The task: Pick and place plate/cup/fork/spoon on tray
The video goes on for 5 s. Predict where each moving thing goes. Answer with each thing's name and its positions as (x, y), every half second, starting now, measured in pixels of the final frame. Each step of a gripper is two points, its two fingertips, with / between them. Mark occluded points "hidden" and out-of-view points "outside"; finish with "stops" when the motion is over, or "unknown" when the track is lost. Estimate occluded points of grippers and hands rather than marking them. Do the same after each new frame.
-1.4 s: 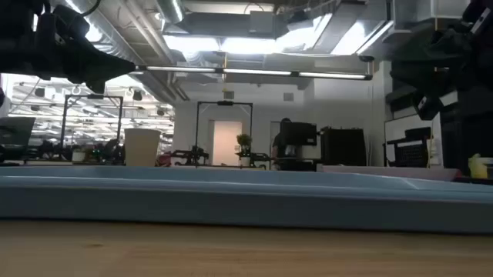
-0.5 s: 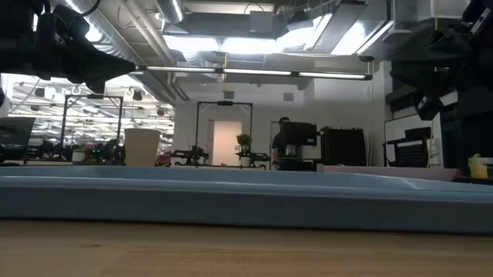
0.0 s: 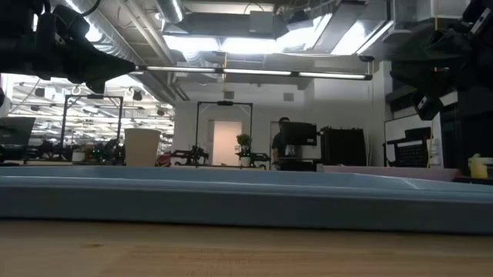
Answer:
robot's left gripper: (135, 67)/(135, 67) (135, 65)/(135, 65) (136, 46)/(136, 46) (128, 21)/(128, 21) (117, 11)/(117, 11) (145, 19)/(145, 19) (163, 42)/(163, 42) (168, 87)/(168, 87) (165, 92)/(165, 92) (154, 99)/(155, 99) (157, 110)/(160, 110)
robot's right gripper: (390, 61)/(384, 74) (390, 61)/(384, 73) (390, 60)/(384, 73) (391, 49)/(383, 62) (385, 55)/(379, 65) (385, 55)/(379, 65) (388, 60)/(382, 70) (383, 58)/(378, 66) (380, 60)/(376, 66) stops

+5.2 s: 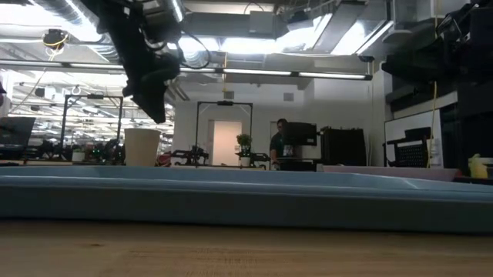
beige paper cup: (142, 148) (142, 148) (142, 148) (144, 148) (146, 148) (155, 142) (188, 112) (142, 117) (128, 132) (129, 143) (130, 145)
robot's left gripper: (160, 121)/(164, 120) (157, 120)/(161, 120) (162, 118)/(167, 118) (155, 123)/(161, 123) (154, 140)/(160, 141) (175, 134)/(175, 134) (199, 99)/(199, 99) (158, 103)/(158, 103) (144, 118)/(144, 118) (146, 128)/(147, 128) (146, 128)/(147, 128)

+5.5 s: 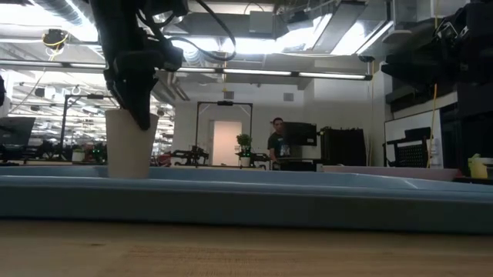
robot's left gripper: (147, 127)/(150, 127) (163, 96)/(166, 95) (170, 90)/(173, 89) (216, 78)/(221, 76) (226, 72)/(230, 72) (181, 75)/(184, 76) (163, 76)/(166, 74) (148, 75)/(149, 71) (146, 82)/(146, 78) stops
robot's right gripper: (379, 60)/(375, 68) (379, 61)/(375, 68) (379, 67)/(375, 75) (385, 26)/(381, 35) (387, 25)/(387, 33) (399, 10)/(400, 17) (396, 17)/(398, 25) (396, 20)/(397, 27) (387, 32)/(389, 39) stops

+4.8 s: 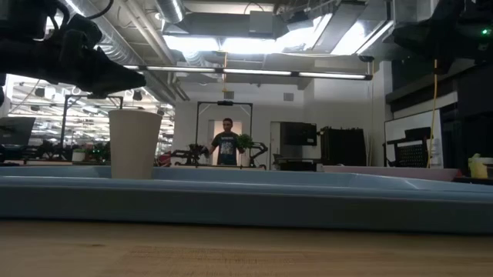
lilac plate: (389, 174) (389, 174) (389, 174) (389, 174) (389, 174) (389, 174) (389, 174) (389, 174) (389, 174) (389, 174) (371, 150)
robot's left gripper: (146, 82)/(145, 79) (146, 82)/(145, 79) (137, 70)/(136, 66) (135, 73)/(132, 69) stops
robot's right gripper: (387, 33)/(388, 39) (387, 33)/(389, 39) (386, 34)/(388, 39) (384, 39)/(387, 44) (363, 25)/(363, 29) (373, 83)/(374, 86) (401, 135)/(404, 138) (407, 143)/(405, 144) (404, 166)/(403, 163) (397, 177)/(396, 172) (372, 153)/(372, 153)

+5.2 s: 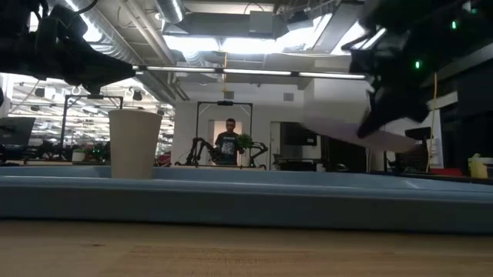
lilac plate: (360, 135) (283, 120) (260, 99) (238, 138) (234, 164) (230, 169) (231, 169) (232, 169) (222, 169) (209, 169) (199, 168)
robot's right gripper: (353, 133)/(353, 133) (304, 108)/(304, 108) (303, 80)/(302, 80) (287, 102)/(285, 103) (292, 101)/(285, 104) (334, 104)/(330, 105) (405, 147)/(402, 148) (376, 179)/(374, 179) (351, 176)/(349, 176) (335, 176)/(334, 176) (357, 168)/(357, 167)

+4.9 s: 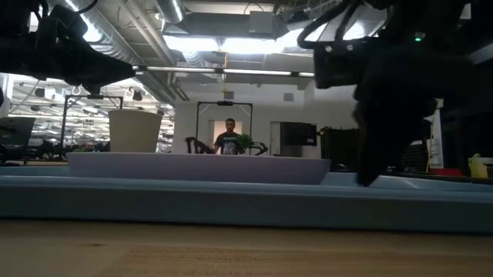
robot's right gripper: (346, 176)/(345, 175) (404, 118)/(404, 120) outside outside outside outside outside outside outside outside outside

